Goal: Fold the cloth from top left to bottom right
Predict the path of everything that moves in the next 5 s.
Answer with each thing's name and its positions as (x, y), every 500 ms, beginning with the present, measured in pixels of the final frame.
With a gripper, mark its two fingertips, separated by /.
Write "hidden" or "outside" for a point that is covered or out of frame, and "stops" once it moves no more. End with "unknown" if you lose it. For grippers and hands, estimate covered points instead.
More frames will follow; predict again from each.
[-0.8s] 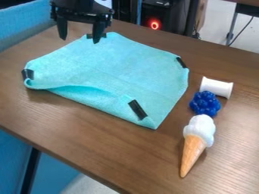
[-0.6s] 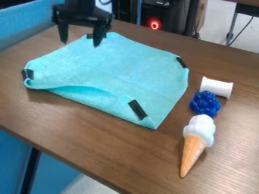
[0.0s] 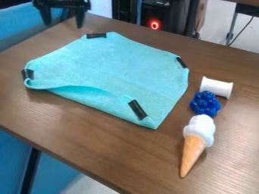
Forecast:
turquoise cloth with black tape: (113, 76) (113, 76) (113, 76) (113, 76) (113, 76) (113, 76) (113, 76) (112, 74) (110, 70) (112, 74) (116, 82)
black robot gripper: (48, 26)/(79, 28) (50, 16)/(77, 12) (54, 10)/(75, 8) (60, 13)/(76, 22) (69, 22)/(84, 30) (80, 24)/(94, 33) (88, 32)/(98, 39) (95, 38)/(99, 41) (94, 29)/(96, 31) (106, 40)/(108, 42) (119, 68)/(121, 71)

